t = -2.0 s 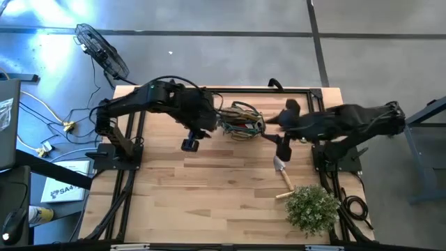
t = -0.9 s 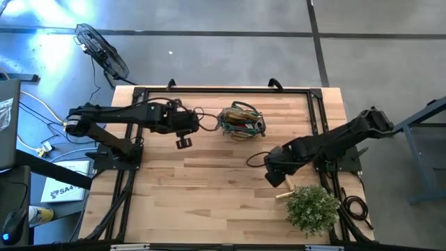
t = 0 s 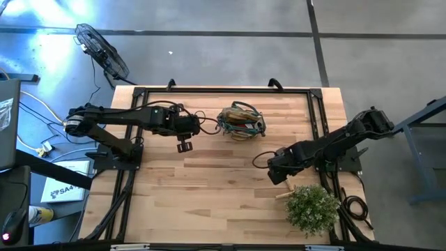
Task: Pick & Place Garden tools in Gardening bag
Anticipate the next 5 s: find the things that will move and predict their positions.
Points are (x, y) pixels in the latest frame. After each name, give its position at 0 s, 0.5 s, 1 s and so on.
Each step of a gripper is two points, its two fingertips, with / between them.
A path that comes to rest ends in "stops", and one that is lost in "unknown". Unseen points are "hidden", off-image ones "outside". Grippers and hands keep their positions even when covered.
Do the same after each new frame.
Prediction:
metal trowel with wooden handle: (284, 173) (284, 173) (284, 173) (279, 172) (275, 170) (263, 168) (251, 148) (253, 131) (251, 123) (249, 117) (245, 117)
robot's left gripper: (189, 126)/(190, 130) (190, 125)/(191, 130) (190, 124)/(191, 128) (190, 123)/(191, 128) (187, 128)/(188, 132) (188, 131)/(189, 135) (198, 149)/(197, 153) (202, 164)/(200, 167) (199, 167)/(198, 171) (196, 170)/(194, 173) (194, 172)/(193, 175)
robot's right gripper: (282, 177)/(290, 172) (281, 179)/(289, 175) (281, 180)/(289, 176) (283, 179)/(289, 177) (286, 177)/(288, 176) (267, 177)/(268, 176) (247, 146)/(248, 144) (250, 135)/(252, 134) (252, 126)/(254, 124) (249, 118)/(251, 117) (245, 119)/(247, 118)

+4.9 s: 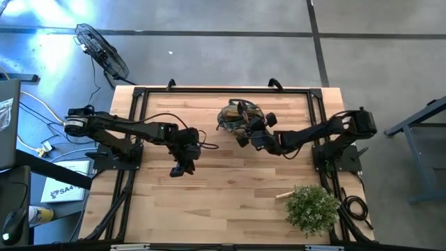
metal trowel with wooden handle: (245, 116) (246, 117) (252, 116) (253, 114) (251, 114) (247, 114) (242, 103) (243, 118) (246, 136) (251, 160) (255, 154)
robot's left gripper: (194, 171)/(193, 175) (194, 172)/(193, 175) (194, 172)/(193, 175) (194, 171)/(193, 175) (194, 172)/(193, 175) (194, 172)/(193, 175) (194, 171)/(193, 175) (205, 134)/(205, 138) (210, 92)/(211, 96) (219, 98)/(220, 101) (227, 105)/(227, 107)
robot's right gripper: (245, 119)/(247, 118) (246, 119)/(248, 117) (252, 116)/(254, 115) (253, 117)/(255, 116) (251, 116)/(253, 115) (244, 118)/(246, 116) (240, 105)/(241, 104) (247, 108)/(249, 106) (246, 146)/(247, 144) (256, 170)/(257, 168) (258, 164)/(259, 163)

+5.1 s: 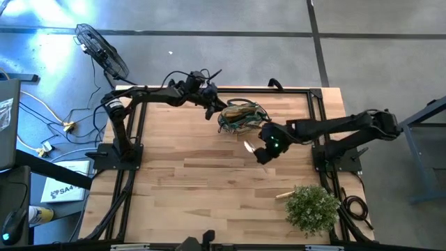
metal trowel with wooden handle: (255, 152) (259, 139) (256, 122) (257, 113) (260, 114) (266, 107) (264, 109) (238, 117) (226, 123) (209, 137) (195, 146)
green and tan gardening bag: (243, 116) (243, 123) (236, 118) stops
robot's left gripper: (227, 107)/(227, 110) (231, 122)/(230, 125) (229, 129)/(229, 131) (227, 136)/(226, 138) (221, 125)/(221, 128) (216, 120)/(217, 122) (200, 111)/(200, 114) (181, 115)/(182, 118) (196, 125)/(195, 129) (204, 135)/(202, 140) (205, 142)/(202, 147)
robot's right gripper: (258, 161)/(259, 161) (263, 148)/(265, 147) (258, 130)/(260, 130) (259, 121)/(260, 120) (262, 121)/(264, 120) (274, 114)/(275, 113) (278, 117)/(279, 115) (252, 129)/(252, 127) (246, 128)/(246, 126) (218, 143)/(218, 140) (204, 152)/(204, 149)

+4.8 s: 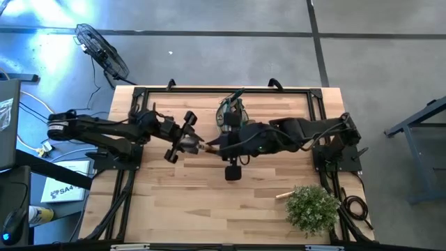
metal trowel with wooden handle: (198, 146) (192, 145) (188, 143) (186, 142) (186, 141) (187, 140) (186, 139) (186, 136) (188, 130) (199, 127) (197, 113)
robot's left gripper: (204, 140)/(201, 145) (204, 145)/(200, 150) (206, 141)/(203, 147) (211, 144)/(208, 149) (210, 145)/(207, 150) (213, 141)/(206, 152) (215, 138)/(208, 152) (216, 134)/(211, 146) (216, 135)/(215, 139) (213, 131)/(212, 135) (185, 116)/(186, 120)
robot's right gripper: (208, 150)/(208, 147) (202, 149)/(202, 146) (198, 144)/(198, 141) (197, 143)/(197, 140) (198, 142)/(198, 139) (198, 142)/(198, 139) (198, 142)/(198, 139) (198, 141)/(198, 138) (198, 140)/(199, 135) (217, 156)/(217, 148) (241, 175)/(241, 166)

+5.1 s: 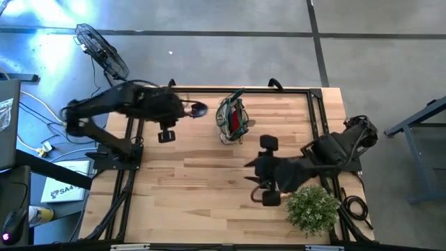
metal trowel with wooden handle: (196, 111) (212, 115) (218, 119) (215, 122) (213, 125) (219, 120) (224, 117) (225, 122) (227, 125) stops
robot's left gripper: (178, 115)/(179, 118) (197, 120)/(196, 124) (206, 118)/(206, 122) (220, 129)/(219, 132) (221, 136)/(220, 139) (227, 125)/(227, 127) (228, 121)/(228, 124) (227, 123)/(227, 126) (226, 122)/(227, 129) (224, 119)/(224, 127) (221, 120)/(222, 128)
robot's right gripper: (244, 176)/(244, 167) (252, 185)/(252, 176) (253, 186)/(253, 178) (260, 191)/(261, 182) (259, 185)/(260, 176) (256, 180)/(258, 172) stops

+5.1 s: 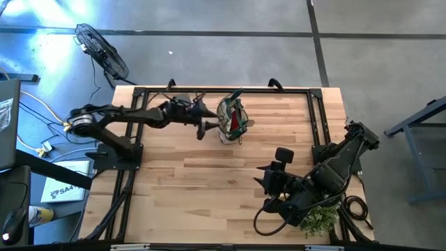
small wooden-handled garden tool: hidden hidden (291, 194) hidden hidden hidden hidden hidden (229, 146) (225, 144) (220, 140)
robot's left gripper: (219, 117)/(220, 125) (198, 118)/(199, 127) (194, 126)/(194, 136) (195, 133)/(194, 143) (195, 133)/(194, 142) (195, 133)/(194, 142) (195, 133)/(194, 142) (198, 132)/(197, 142) (202, 127)/(201, 138) (217, 134)/(213, 144) (222, 139)/(218, 150)
robot's right gripper: (255, 176)/(258, 168) (257, 175)/(259, 167) (272, 180)/(272, 172) (287, 189)/(286, 183) (285, 196)/(283, 190) (283, 199)/(282, 193) (279, 193)/(279, 191) (258, 177)/(258, 175) (241, 156)/(241, 154) (222, 146)/(222, 143) (217, 140)/(218, 138)

